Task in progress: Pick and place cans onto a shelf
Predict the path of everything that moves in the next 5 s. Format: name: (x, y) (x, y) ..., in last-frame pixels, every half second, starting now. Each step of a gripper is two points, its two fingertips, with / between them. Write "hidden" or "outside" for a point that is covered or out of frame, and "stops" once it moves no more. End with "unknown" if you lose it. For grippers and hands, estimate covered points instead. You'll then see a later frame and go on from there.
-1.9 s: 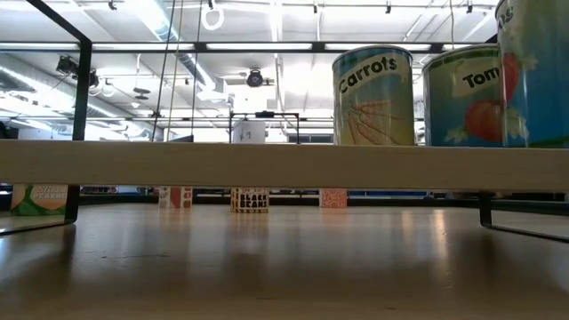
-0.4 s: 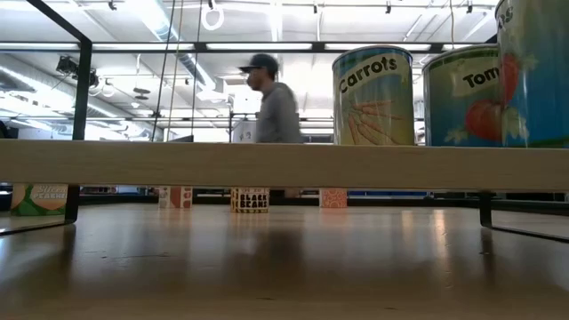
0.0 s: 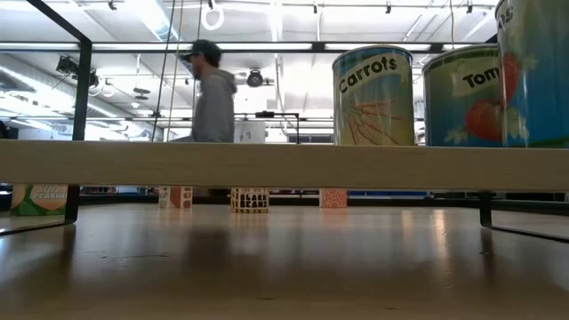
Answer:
blue peas can: hidden (242, 2) (224, 41) (239, 51) (268, 51) (290, 62) (295, 69) (295, 69) (295, 69) (333, 65) (371, 61)
robot's left gripper: outside outside (229, 13)/outside (256, 30)/outside (281, 23)/outside (298, 37)/outside (306, 16)/outside outside outside outside outside

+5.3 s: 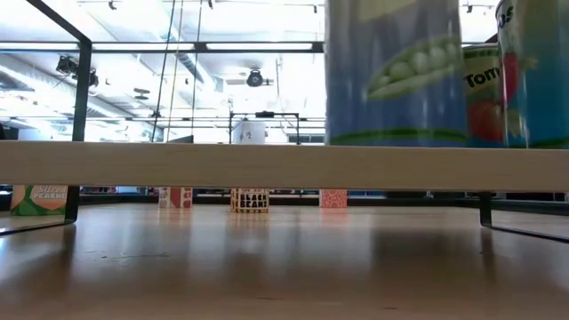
blue peas can: (394, 59) (411, 59) (428, 59) (428, 58) (439, 54) (445, 52) stops
robot's right gripper: outside outside outside outside outside outside outside (364, 53)/(364, 53) (359, 56)/(358, 56) (369, 19)/(368, 19) outside

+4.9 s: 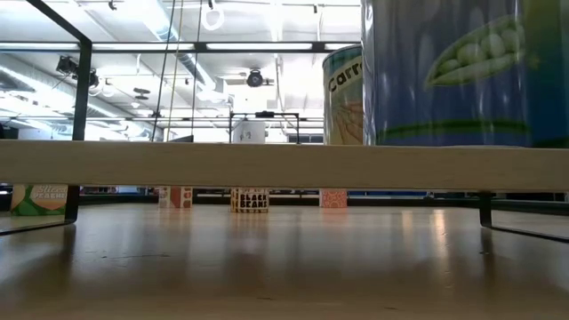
blue peas can: (446, 49) (446, 49) (446, 49) (446, 49) (448, 49) (450, 49) (450, 49) (451, 49) (447, 49) (432, 45) (436, 47)

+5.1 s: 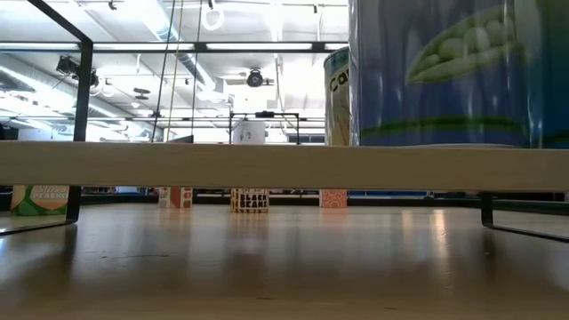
robot's left gripper: outside outside outside outside outside outside (266, 98)/(276, 89) (246, 153)/(264, 148) (242, 177)/(265, 174) (247, 167)/(270, 164) (240, 181)/(264, 180)

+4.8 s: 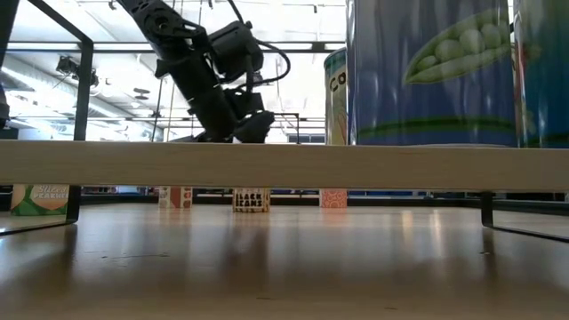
spicy black beans can: (252, 189) (251, 190) (250, 190) (248, 190) (246, 164) (243, 102) (248, 96) (250, 116) (245, 127) stops
robot's left gripper: (243, 176)/(267, 174) (241, 179)/(264, 178) (236, 181)/(262, 178) (243, 189)/(268, 188) (245, 176)/(265, 172) (233, 73)/(257, 47) (250, 108)/(287, 81) (249, 116)/(290, 86) (248, 119)/(283, 93) (248, 75)/(271, 42) outside
robot's right gripper: outside outside outside outside outside outside outside outside outside outside (362, 44)/(365, 49)

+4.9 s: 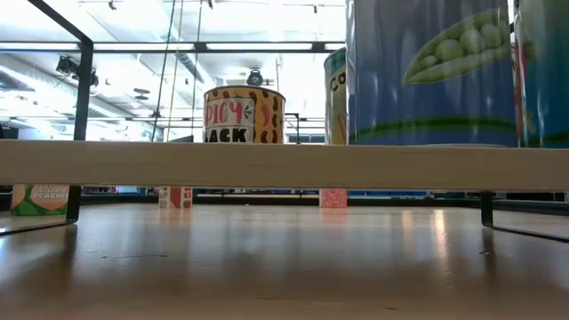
pink patterned can: (333, 190) (333, 190) (333, 190) (333, 190) (334, 190) (335, 190) (337, 190) hidden (224, 2) hidden hidden
robot's left gripper: outside (167, 12)/outside (192, 29)/(195, 23) (182, 39)/(185, 43) (167, 39)/(168, 44) (165, 38)/(165, 46) (149, 29)/(144, 31) (141, 12)/(137, 9) stops
robot's right gripper: (361, 30)/(364, 37) (372, 97)/(373, 98) (353, 158)/(361, 157) (329, 174)/(340, 169) (316, 180)/(330, 174) (326, 187)/(333, 185) (319, 178)/(320, 178) (274, 108)/(275, 109) outside outside outside

